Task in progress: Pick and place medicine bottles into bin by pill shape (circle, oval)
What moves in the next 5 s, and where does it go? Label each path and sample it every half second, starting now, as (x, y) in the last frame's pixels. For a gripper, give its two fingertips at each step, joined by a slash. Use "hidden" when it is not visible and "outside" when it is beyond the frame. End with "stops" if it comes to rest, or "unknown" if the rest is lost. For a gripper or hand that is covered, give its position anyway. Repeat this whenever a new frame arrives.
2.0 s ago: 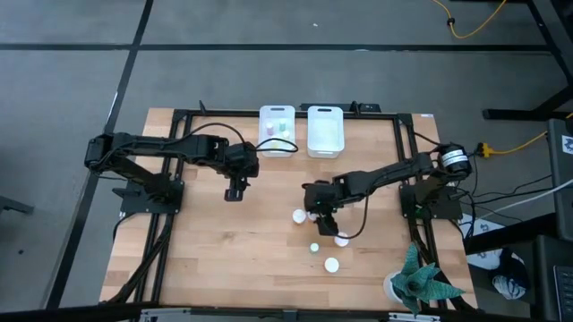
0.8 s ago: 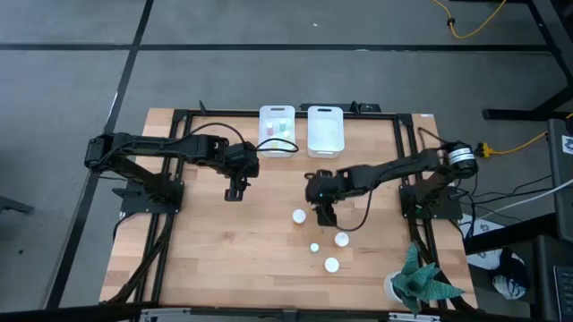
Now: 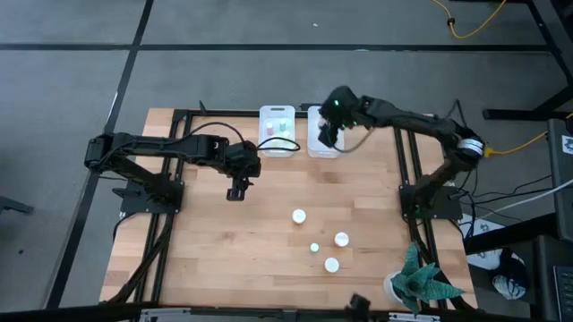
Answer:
orange pill bottle with white cap: (299, 216) (299, 216) (299, 216) (299, 216) (299, 216) (299, 216) (299, 216) (299, 216) (298, 216) (299, 203) (313, 155)
robot's right gripper: (321, 129)/(326, 119) (313, 127)/(319, 119) (314, 127)/(322, 118) (314, 126)/(322, 116) (323, 178)/(326, 164) (322, 211)/(320, 196) (314, 222)/(310, 207) (303, 224)/(299, 210) (299, 224)/(295, 210) (296, 213)/(294, 203) (312, 152)/(315, 143)

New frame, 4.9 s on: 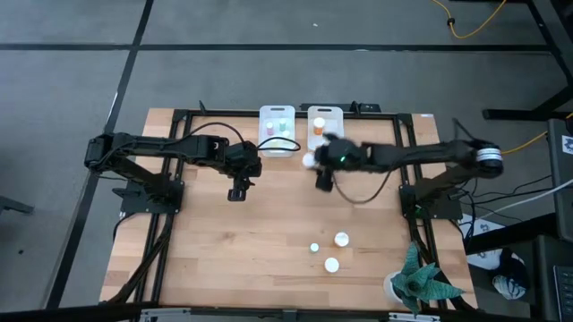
orange pill bottle with white cap: (310, 162) (326, 129) (317, 137) (318, 140) stops
robot's right gripper: (308, 167)/(310, 156) (323, 133)/(329, 126) (315, 142)/(320, 135) (313, 144)/(320, 135) (315, 140)/(322, 131) (324, 132)/(332, 122) (333, 170)/(336, 159) (354, 217)/(358, 205) (361, 240)/(362, 225) (352, 247)/(352, 232) (344, 248)/(342, 233)

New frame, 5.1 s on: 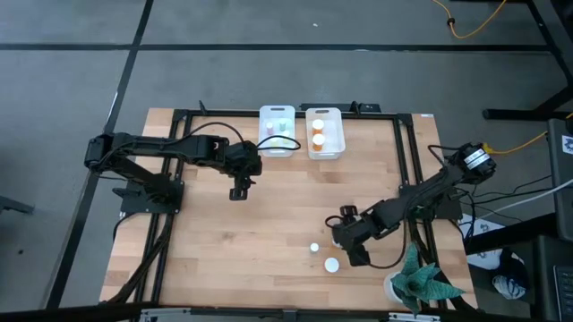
orange pill bottle with white cap: (338, 241) (337, 241) (336, 241) (336, 241) hidden hidden (328, 123) stops
robot's right gripper: (343, 249)/(340, 234) (336, 252)/(333, 237) (333, 252)/(330, 236) (333, 236)/(331, 223) (330, 157)/(334, 144) (327, 127)/(334, 118) (324, 128)/(330, 120) (323, 128)/(332, 118) (326, 129)/(335, 120) (342, 193)/(346, 179) (353, 251)/(349, 234)

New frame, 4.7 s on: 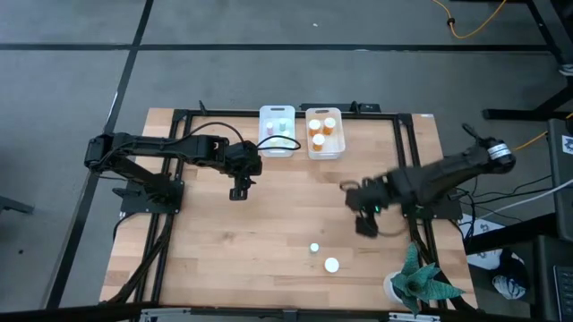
orange pill bottle with white cap: (331, 265) (330, 265) (329, 266) (329, 267) (332, 263) (341, 199) (339, 161) (334, 138) (332, 140) stops
robot's right gripper: (356, 222)/(358, 206) (349, 258)/(343, 242) (337, 269)/(329, 254) (329, 279)/(320, 263) (331, 273)/(326, 262) (335, 209)/(336, 196) (339, 144)/(346, 135) (330, 141)/(336, 133) (325, 144)/(331, 136) (325, 141)/(332, 132) (323, 141)/(330, 130)

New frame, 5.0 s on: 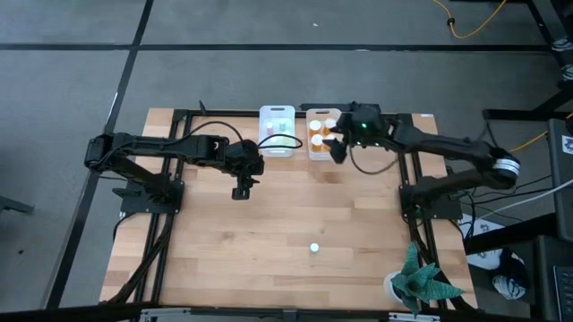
robot's left gripper: (260, 171)/(259, 182) (260, 171)/(259, 181) (262, 171)/(261, 181) (262, 176)/(261, 187) (262, 179)/(261, 189) (264, 179)/(263, 190) (286, 203)/(284, 214) (297, 222)/(294, 232) (311, 222)/(310, 232) (309, 226)/(309, 238) (304, 229)/(302, 243)
robot's right gripper: (323, 141)/(330, 130) (335, 155)/(339, 144) (342, 162)/(344, 151) (353, 168)/(354, 156) (359, 178)/(358, 167) stops

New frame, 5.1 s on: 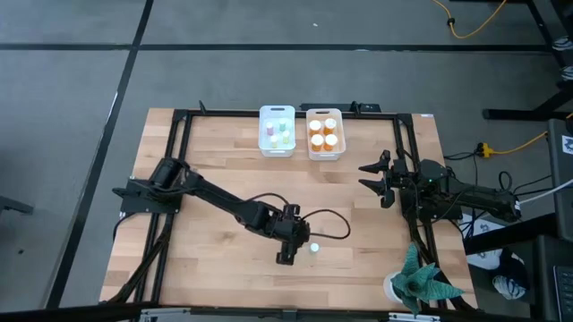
robot's left gripper: (302, 230)/(301, 244) (314, 240)/(313, 254) (318, 241)/(316, 255) (320, 239)/(319, 246) (302, 163)/(303, 169) (278, 106)/(281, 110) (271, 109)/(274, 113) (268, 111)/(271, 115) (270, 112)/(273, 115) (270, 107)/(273, 111) (274, 113)/(277, 116)

